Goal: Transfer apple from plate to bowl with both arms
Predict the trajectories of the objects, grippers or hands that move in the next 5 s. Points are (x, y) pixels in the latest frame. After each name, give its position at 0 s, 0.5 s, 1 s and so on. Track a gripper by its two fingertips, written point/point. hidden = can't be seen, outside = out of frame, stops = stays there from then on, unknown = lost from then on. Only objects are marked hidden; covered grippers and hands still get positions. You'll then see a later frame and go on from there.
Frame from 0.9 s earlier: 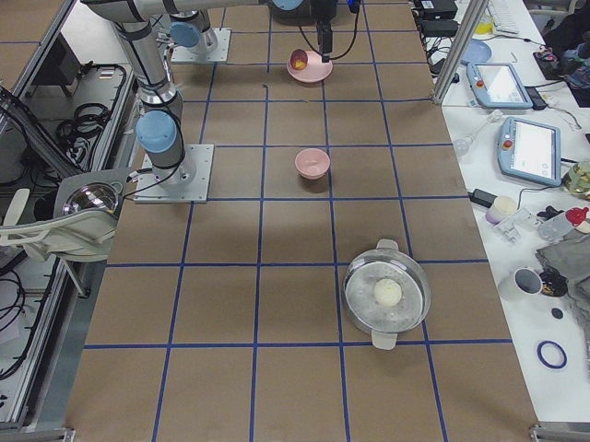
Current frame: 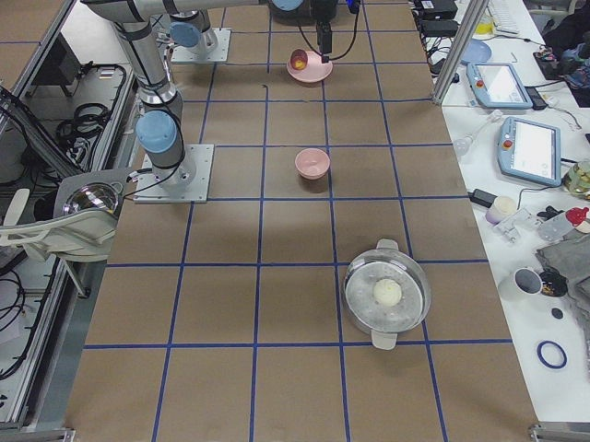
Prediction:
pink bowl: (313, 163) (313, 163) (313, 163) (313, 163) (313, 163) (312, 160) (311, 156) (310, 152) (307, 135) (303, 112) (304, 112)
right gripper: (325, 63)/(325, 55) (326, 64)/(326, 57) (329, 78)/(329, 70) (332, 91)/(332, 83) (329, 137)/(329, 129) (324, 158)/(324, 150) (319, 160)/(319, 154) (314, 162)/(314, 157) (309, 147)/(309, 142) (305, 124)/(305, 120) (314, 84)/(314, 77)

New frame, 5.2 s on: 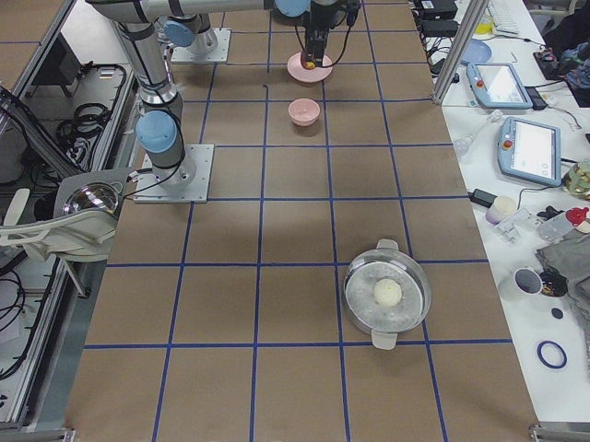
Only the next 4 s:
red-yellow apple: (308, 61) (308, 79) (309, 96) (308, 105) (306, 108) stops
left gripper: (307, 64)/(307, 56) (308, 81)/(308, 74) (309, 98)/(309, 91) (308, 104)/(308, 96) (308, 103)/(308, 94) (308, 100)/(308, 91) (319, 74)/(319, 65) outside outside
right gripper: (318, 65)/(318, 58) (318, 57)/(318, 50) (319, 49)/(319, 41) stops

